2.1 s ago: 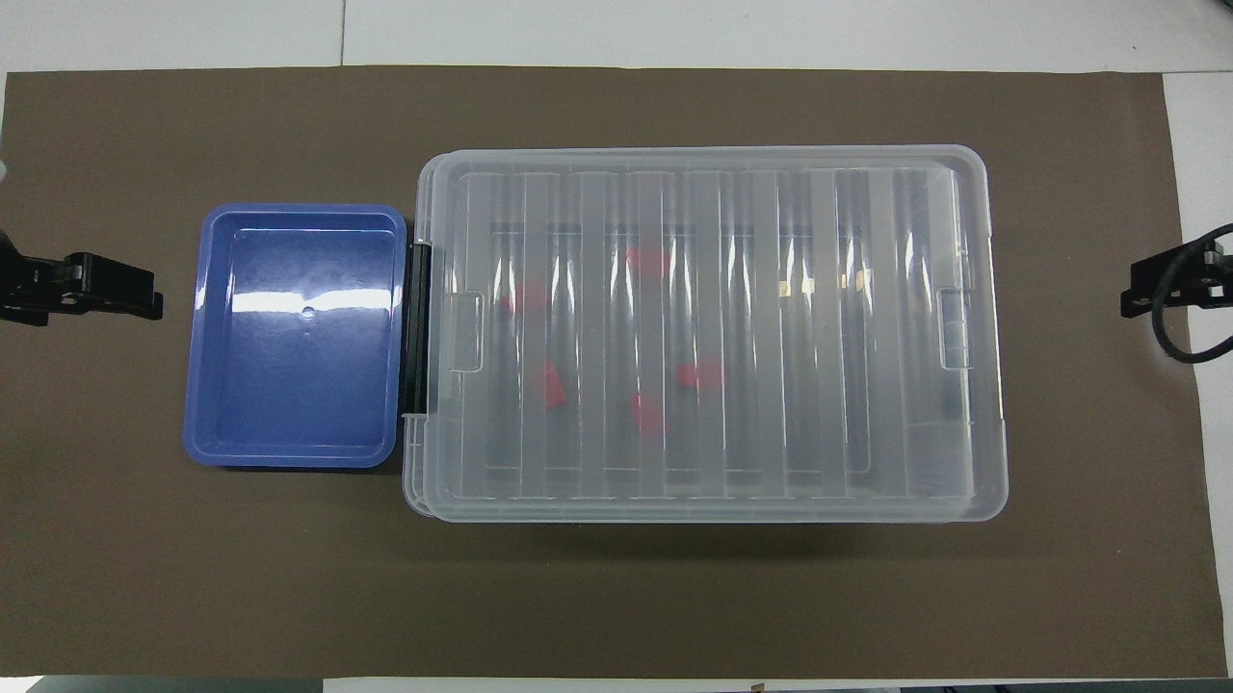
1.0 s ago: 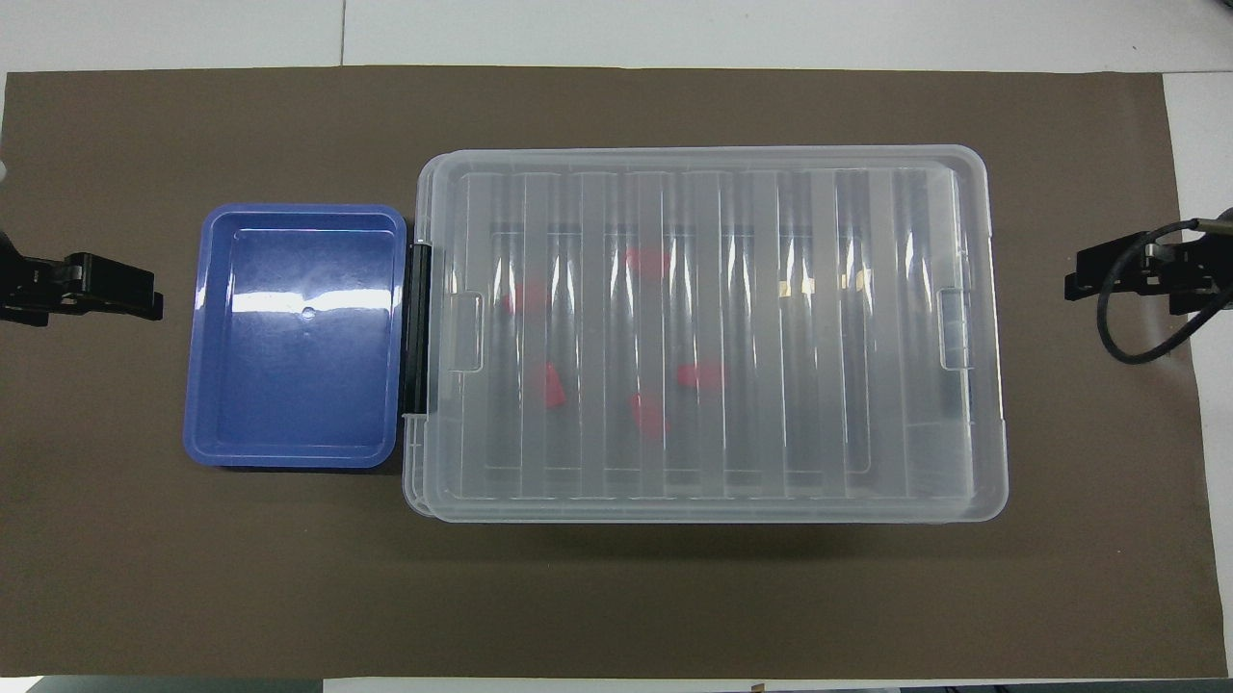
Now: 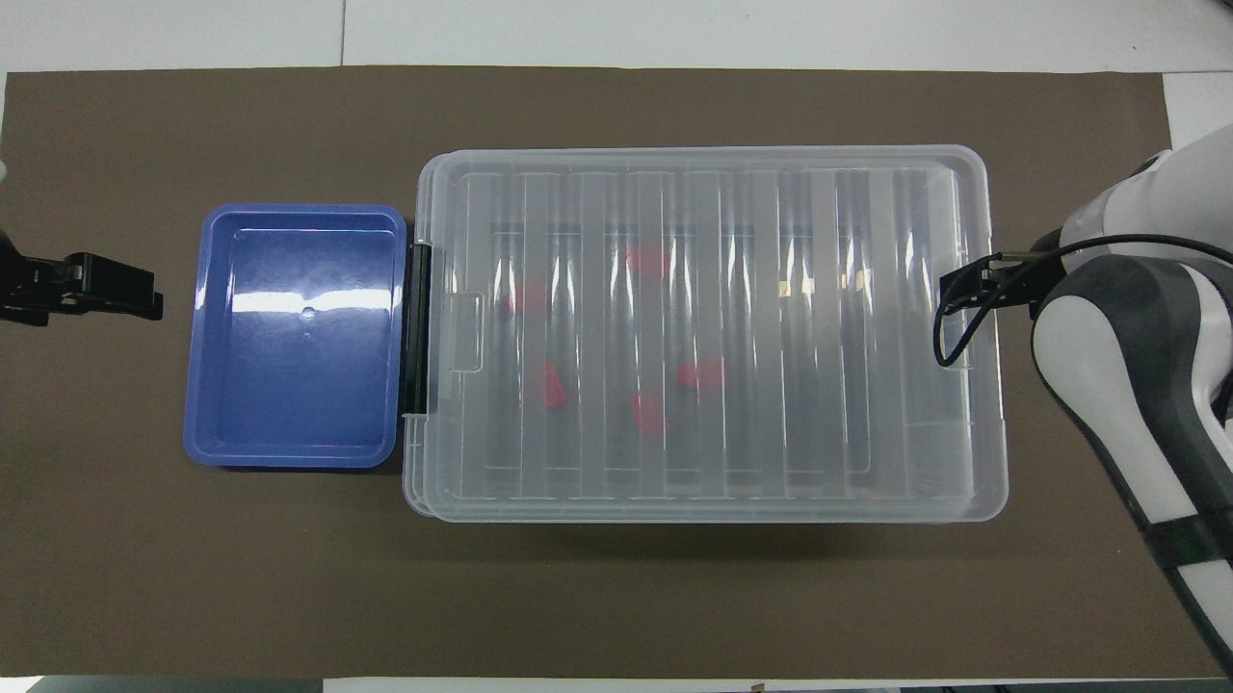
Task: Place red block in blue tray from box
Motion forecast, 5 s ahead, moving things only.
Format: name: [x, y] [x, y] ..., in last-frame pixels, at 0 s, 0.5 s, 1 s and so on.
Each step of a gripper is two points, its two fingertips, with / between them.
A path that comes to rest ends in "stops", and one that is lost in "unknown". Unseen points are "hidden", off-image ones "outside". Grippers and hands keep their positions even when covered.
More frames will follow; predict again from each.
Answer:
clear plastic lid: [709, 333] [710, 333] [760, 335] [827, 340] [870, 341] [901, 341] [922, 342] [931, 343] stops
robot's left gripper: [143, 302]/[34, 309] [143, 302]/[34, 309] [143, 302]/[34, 309] [143, 302]/[34, 309] [143, 302]/[34, 309] [161, 303]/[53, 308] [238, 291]/[131, 296] [431, 316]/[338, 326] [521, 334]/[440, 355] [556, 337]/[483, 363] [564, 350]/[498, 373]
robot's right gripper: [1032, 309]/[951, 306] [1052, 322]/[971, 325] [1102, 322]/[1021, 330] [1168, 329]/[1088, 339] [1211, 330]/[1132, 343] outside/[1166, 350] outside/[1188, 352] outside/[1196, 355] outside/[1203, 349] outside/[1200, 330] [1216, 314]/[1122, 318]

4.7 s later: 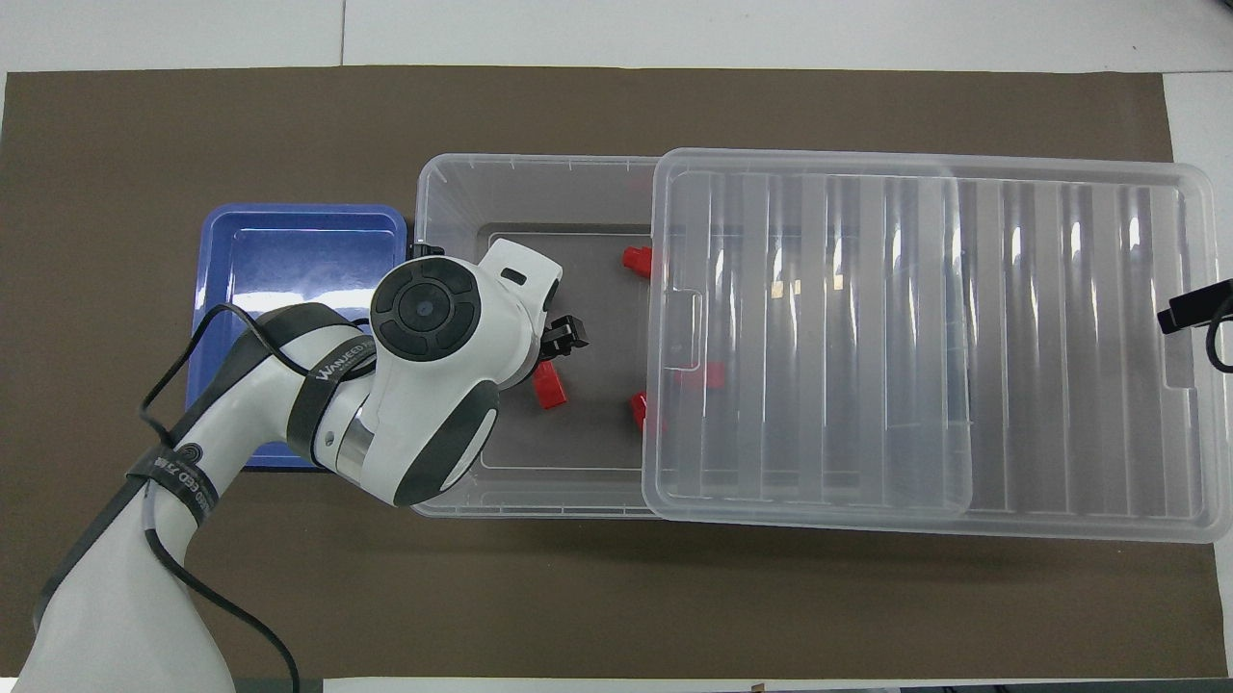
red block: [549, 385] [549, 385] hidden hidden hidden hidden hidden [322, 308] [283, 318] [292, 319] [296, 326]
robot's left gripper: [559, 339]/[489, 364] [568, 356]/[504, 379] [581, 374]/[520, 397] [573, 389]/[551, 400] [562, 380]/[541, 391] [517, 368]/[493, 378] [452, 357]/[423, 363] [325, 332]/[296, 331] [289, 341]/[264, 340] [302, 338]/[279, 337] [308, 341]/[266, 340]
robot's right gripper: outside/[1171, 319] [1208, 328]/[1110, 324] [1220, 335]/[1120, 329] [1227, 328]/[1127, 321] [1229, 316]/[1128, 310] [1231, 315]/[1129, 310] [1231, 324]/[1130, 318] outside/[1134, 322] outside/[1134, 322] outside/[1180, 310] outside

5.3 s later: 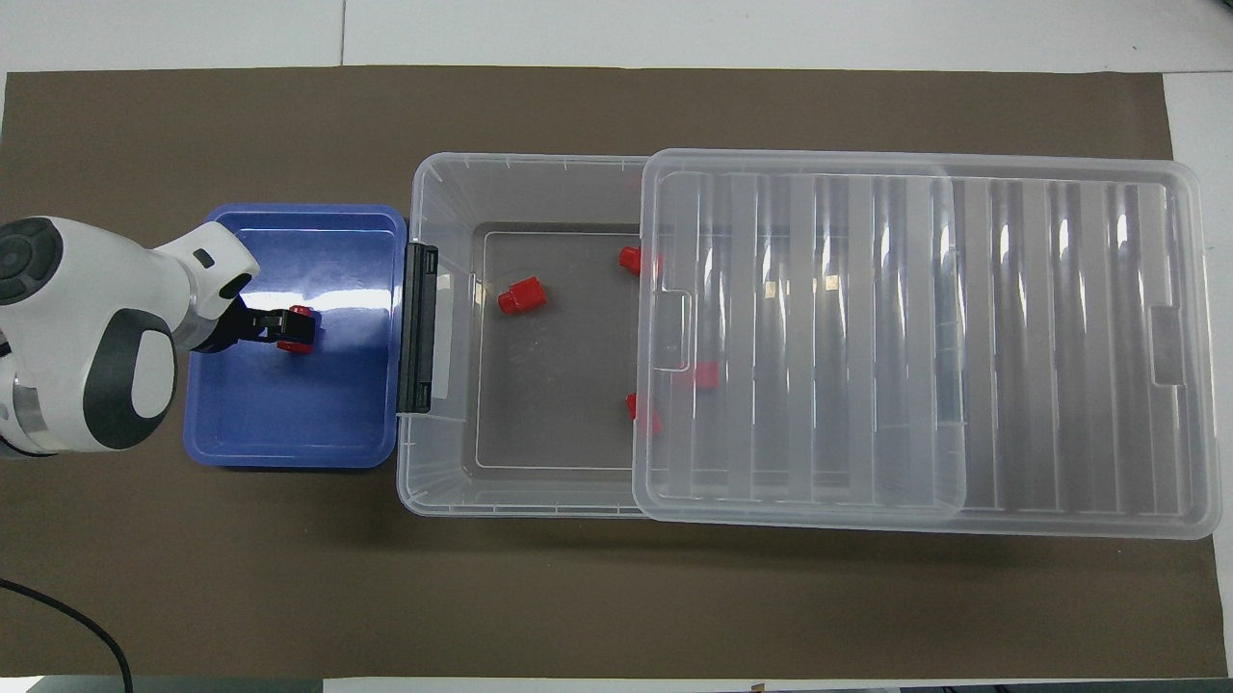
clear plastic lid: [927, 341] [926, 341] [901, 339] [866, 335] [819, 334] [772, 333] [733, 333] [724, 333] [703, 333] stops
robot's left gripper: [301, 328]/[232, 328] [251, 301]/[171, 306] [186, 275]/[92, 284] [157, 262]/[57, 280] stops
robot's right gripper: outside [1211, 346]/[1211, 346] [1186, 339]/[1185, 339] [1144, 328]/[1143, 328] [1097, 323]/[1096, 323] [1051, 322]/[1051, 322] [1013, 322]/[1012, 322] [1007, 318]/[1006, 318] [987, 318]/[986, 318] [1012, 320]/[1011, 320] [1131, 343]/[1123, 341]

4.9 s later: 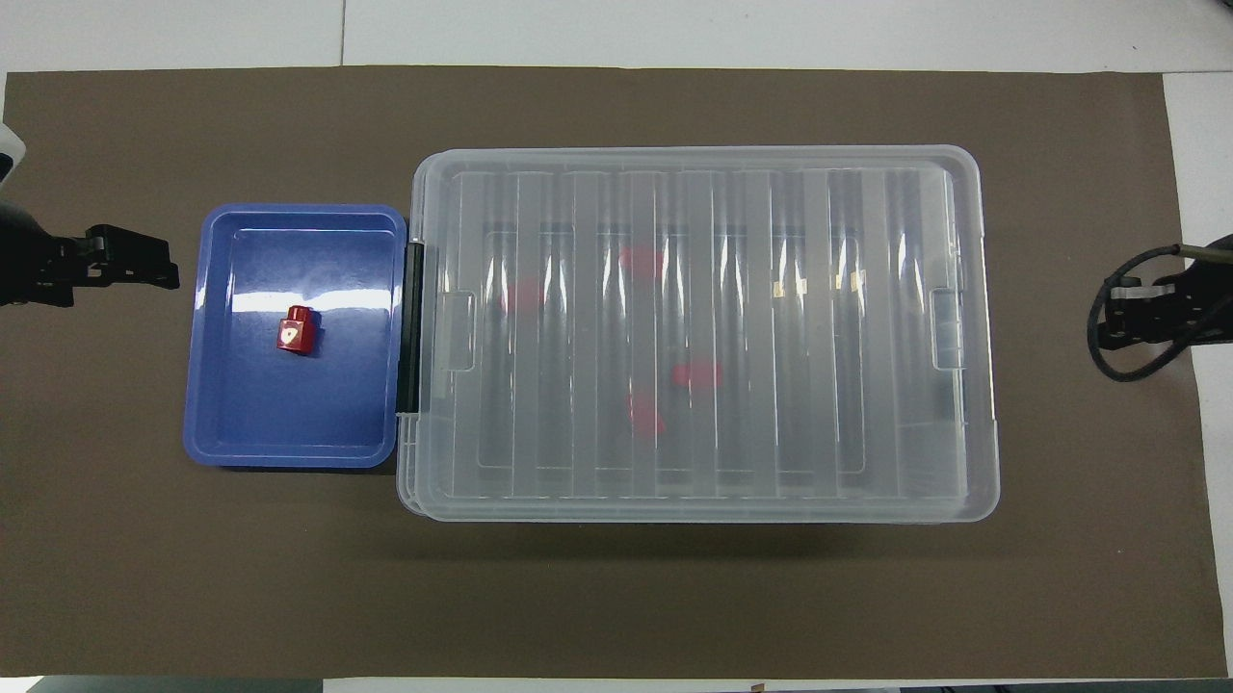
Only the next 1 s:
robot's right gripper: [1115, 338]/[1113, 337] [1208, 344]/[1132, 328] [1222, 337]/[1119, 317]

